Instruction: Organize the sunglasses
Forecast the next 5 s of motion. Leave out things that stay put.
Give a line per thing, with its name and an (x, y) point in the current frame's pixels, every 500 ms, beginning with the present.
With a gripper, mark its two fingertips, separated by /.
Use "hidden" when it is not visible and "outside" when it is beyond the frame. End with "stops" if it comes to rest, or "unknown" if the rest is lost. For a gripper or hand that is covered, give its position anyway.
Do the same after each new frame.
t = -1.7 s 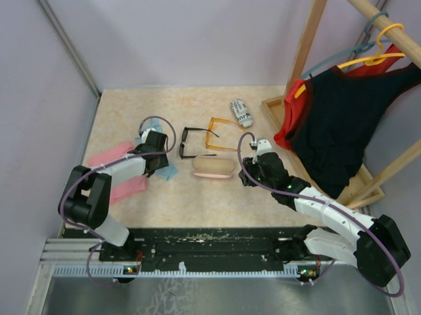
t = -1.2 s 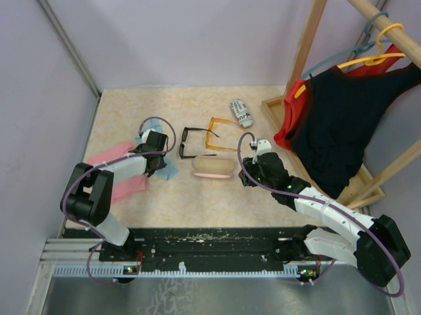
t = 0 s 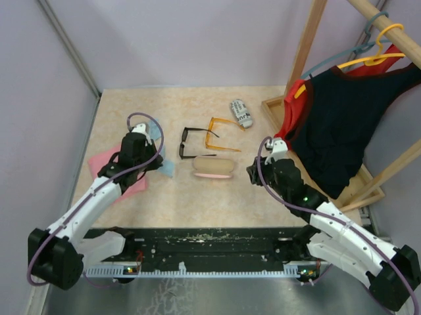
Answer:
light blue cleaning cloth: (164, 165) (211, 194) (220, 203) (212, 205) (209, 203) stops
robot's left gripper: (162, 158)/(162, 158) (210, 185)/(210, 185) (222, 201)/(222, 201) (210, 197)/(210, 197) (197, 196)/(202, 198) (192, 194)/(201, 197) (197, 193)/(203, 195) (201, 194)/(201, 194) stops
robot's right gripper: (248, 167)/(256, 165) (253, 168)/(261, 166) (250, 172)/(258, 170) (247, 175)/(255, 173) (244, 177)/(255, 173) (240, 176)/(251, 174) (233, 180)/(243, 178) (231, 181)/(240, 180) (220, 190)/(229, 189) (209, 188)/(217, 187) (206, 189)/(212, 188)

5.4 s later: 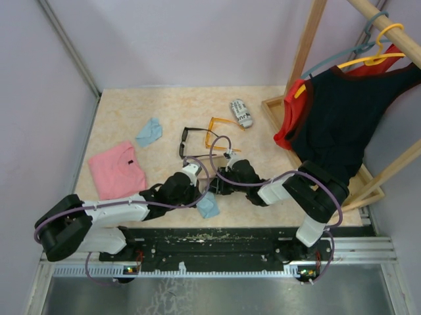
light blue cleaning cloth: (208, 203) (208, 199) (210, 201) (213, 200) (215, 209) (216, 210) (217, 211) (218, 211) stops
robot's left gripper: (201, 195)/(201, 195) (200, 193)/(200, 193) (197, 195)/(197, 195) (200, 193)/(200, 193) (201, 204)/(201, 204) (199, 207)/(201, 209) (193, 203)/(202, 206) (200, 196)/(208, 199) (201, 197)/(210, 200) (205, 198)/(212, 201) (207, 200)/(211, 203)
robot's right gripper: (206, 188)/(209, 188) (209, 184)/(209, 184) (220, 189)/(220, 189) (225, 189)/(225, 189) (224, 196)/(225, 196) (228, 199)/(228, 199) (231, 206)/(231, 206) (234, 210)/(234, 210) (233, 203)/(239, 201) (246, 193)/(252, 192) (247, 195)/(254, 194)

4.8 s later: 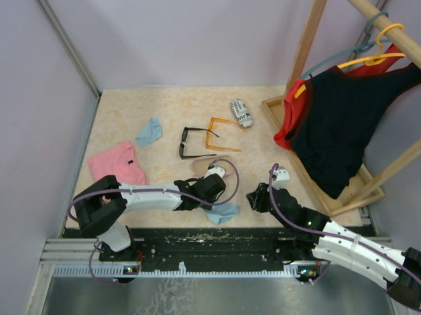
robot's left gripper: (206, 199)/(211, 202) (210, 202)/(210, 203) (209, 204)/(209, 204) (208, 204)/(208, 204) (208, 204)/(208, 204) (208, 204)/(208, 204) (208, 205)/(208, 205) (209, 205)/(209, 205) (209, 205)/(209, 205) (206, 205)/(206, 205) (202, 196)/(202, 196)
robot's right gripper: (247, 195)/(254, 194) (248, 196)/(254, 195) (245, 202)/(252, 202) (237, 204)/(243, 206) (236, 206)/(241, 208) (234, 205)/(238, 208) (232, 206)/(235, 208) (233, 204)/(236, 205) (234, 204)/(235, 205) (236, 204)/(236, 204) (233, 194)/(233, 194)

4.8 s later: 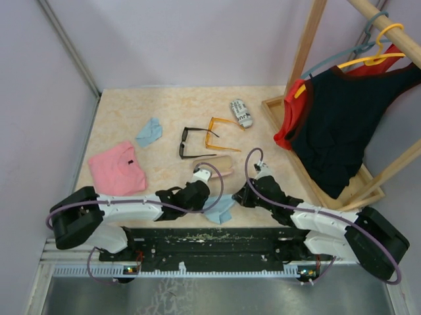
light blue cleaning cloth: (219, 208) (219, 200) (214, 191) (213, 196) (214, 204) (214, 202) (214, 198) (213, 194) (212, 197) (212, 199) (212, 201)
robot's left gripper: (203, 200)/(203, 200) (200, 188)/(200, 188) (201, 185)/(201, 185) (200, 189)/(200, 189) (199, 195)/(199, 195) (203, 190)/(203, 190) (201, 187)/(201, 187) (199, 179)/(199, 179) (199, 187)/(199, 187) (201, 187)/(201, 187) (197, 190)/(200, 192)
robot's right gripper: (233, 196)/(233, 196) (231, 187)/(231, 187) (227, 180)/(227, 180) (226, 188)/(226, 188) (226, 201)/(226, 201) (232, 192)/(232, 192) (230, 181)/(230, 181) (229, 181)/(229, 181) (226, 184)/(226, 184) (225, 189)/(225, 189) (225, 194)/(227, 194)

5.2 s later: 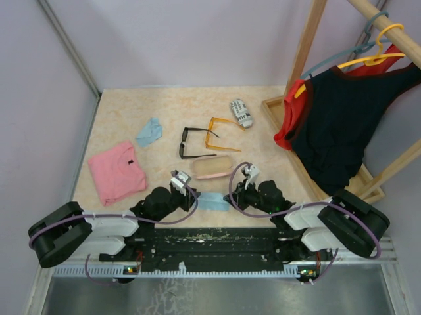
robot's right gripper: (224, 197)/(226, 196) (224, 197)/(227, 195) (225, 197)/(227, 196) (226, 197)/(226, 197) (223, 200)/(223, 200) (224, 207)/(224, 207) (224, 206)/(227, 203) (241, 193)/(246, 193) (234, 191)/(241, 190) (227, 197)/(234, 196) (225, 199)/(231, 198)

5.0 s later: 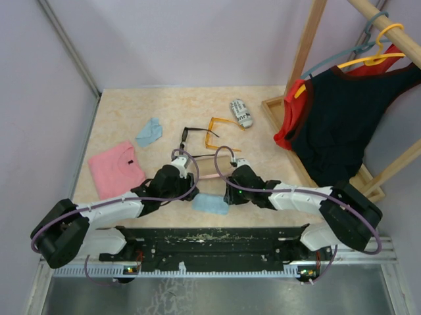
light blue cleaning cloth: (210, 203) (210, 203) (210, 203) (210, 203) (210, 203) (210, 203) (210, 204) (210, 202) (211, 196) (213, 181) (214, 171)
robot's left gripper: (190, 188)/(198, 190) (191, 189)/(199, 192) (190, 191)/(199, 193) (192, 193)/(200, 195) (194, 194)/(201, 197) (195, 192)/(201, 194) (197, 194)/(197, 194) (196, 192)/(196, 192) (194, 187)/(194, 187) (197, 178)/(197, 178) (197, 164)/(197, 164)
robot's right gripper: (224, 199)/(230, 198) (224, 199)/(228, 198) (226, 199)/(226, 199) (226, 199)/(226, 199) (226, 199)/(226, 199) (226, 199)/(226, 199) (225, 198)/(226, 198) (224, 195)/(224, 195) (227, 190)/(227, 190) (226, 174)/(227, 174) (227, 162)/(227, 162)

